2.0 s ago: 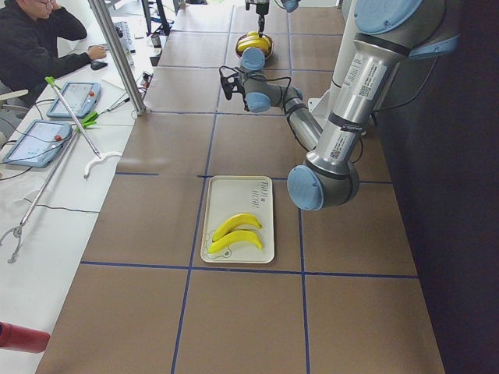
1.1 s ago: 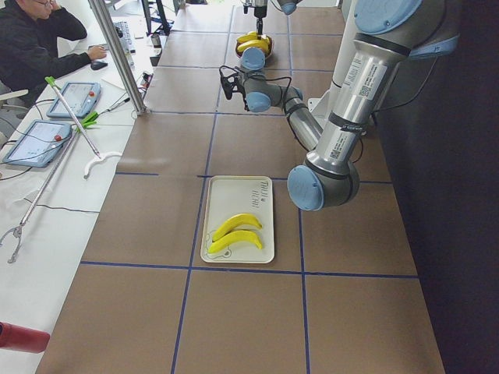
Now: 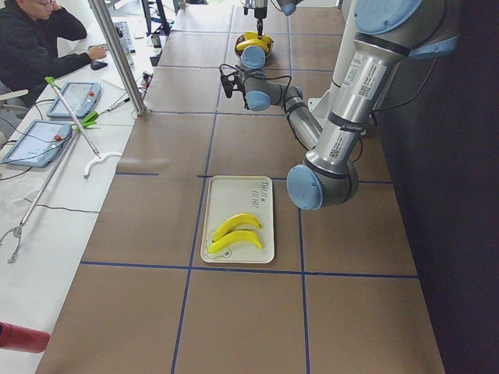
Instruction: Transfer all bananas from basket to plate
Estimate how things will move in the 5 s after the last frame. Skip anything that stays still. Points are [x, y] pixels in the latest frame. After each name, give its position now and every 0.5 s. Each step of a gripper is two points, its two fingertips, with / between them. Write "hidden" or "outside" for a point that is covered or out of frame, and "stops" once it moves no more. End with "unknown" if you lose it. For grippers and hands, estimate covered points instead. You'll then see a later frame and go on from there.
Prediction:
yellow banana with brown tip: [255, 36] [249, 34] [244, 33] [238, 31] [245, 50] [252, 67] [255, 68] [258, 70] [258, 71] [258, 71] [249, 84]
robot's left gripper: [246, 107]/[240, 89] [246, 106]/[240, 88] [246, 105]/[240, 87] [246, 104]/[241, 85] [246, 96]/[242, 76] [247, 86]/[244, 66] [251, 82]/[249, 62] [258, 81]/[256, 62] [259, 80]/[258, 66] [257, 77]/[257, 68] [249, 80]/[248, 71]
robot's right gripper: [260, 41]/[259, 37] [258, 37]/[258, 35] [255, 23]/[254, 22] [243, 32]/[242, 31] [249, 59]/[247, 59] [262, 74]/[260, 73] [270, 77]/[266, 77] [270, 78]/[267, 78] [271, 78]/[267, 78] [273, 77]/[267, 77] [273, 67]/[264, 68]

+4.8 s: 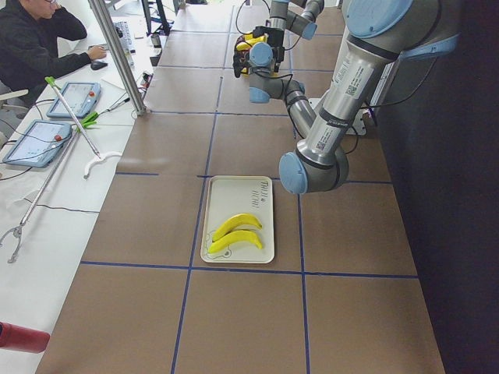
yellow banana with brown tip: [258, 72] [239, 99] [231, 129] [231, 161] [232, 187] [233, 201] [234, 204] [235, 207] stops
robot's left gripper: [256, 78]/[255, 68] [237, 95]/[236, 86] [230, 141]/[227, 132] [225, 179]/[222, 169] [228, 196]/[225, 186] [232, 208]/[229, 198] [236, 215]/[229, 193] [231, 202]/[226, 180] [227, 196]/[223, 173] stops
robot's right gripper: [275, 73]/[266, 73] [264, 56]/[256, 57] [244, 38]/[241, 37] [240, 37]/[239, 35] [240, 37]/[239, 34] [240, 37]/[240, 35] [241, 37]/[241, 34] [246, 37]/[246, 32] [252, 39]/[252, 31] [256, 45]/[255, 37] [257, 46]/[256, 41]

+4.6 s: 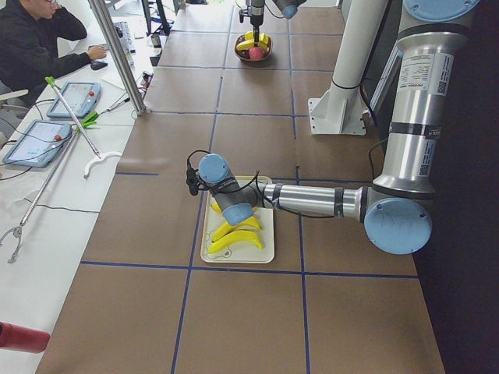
large curved yellow banana: [252, 44] [250, 42] [248, 39] [246, 36] [252, 54] [258, 71] [261, 72] [264, 74] [266, 74] [266, 75] [260, 85]
robot's left gripper: [226, 194]/[222, 171] [226, 193]/[221, 171] [225, 192]/[221, 170] [221, 181]/[215, 159] [215, 156]/[207, 135] [222, 114]/[213, 94] [239, 88]/[232, 68] [252, 81]/[246, 62] [255, 77]/[252, 63] [255, 75]/[254, 68] [248, 88]/[246, 81]
robot's right gripper: [256, 46]/[255, 37] [257, 45]/[257, 41] [257, 37]/[256, 34] [251, 35]/[250, 33] [251, 57]/[250, 56] [264, 72]/[263, 72] [267, 74]/[266, 75] [267, 74]/[266, 75] [268, 74]/[267, 75] [270, 73]/[268, 74] [269, 64]/[267, 66]

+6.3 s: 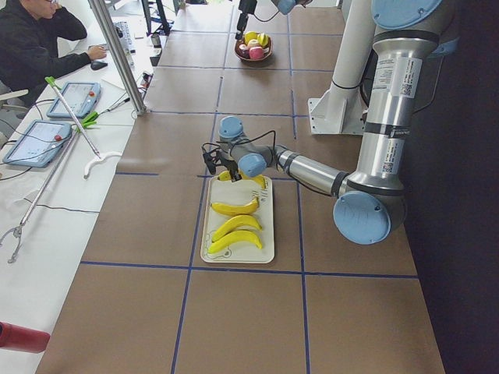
large curved yellow banana: [243, 177] [239, 182] [235, 186] stops
robot's left gripper: [234, 181]/[231, 175] [232, 189]/[227, 179] [230, 191]/[225, 173] [212, 212]/[213, 189] [214, 251]/[218, 225] [232, 264]/[234, 236] [237, 268]/[238, 240] [237, 268]/[238, 240] [237, 268]/[238, 240] [235, 267]/[237, 240] [234, 272]/[237, 244]
robot's right gripper: [237, 40]/[239, 39] [234, 39]/[237, 37] [231, 36]/[233, 31] [229, 22]/[228, 15] [233, 7]/[230, 1] [240, 5]/outside [243, 3]/outside [248, 0]/outside [250, 0]/outside stops

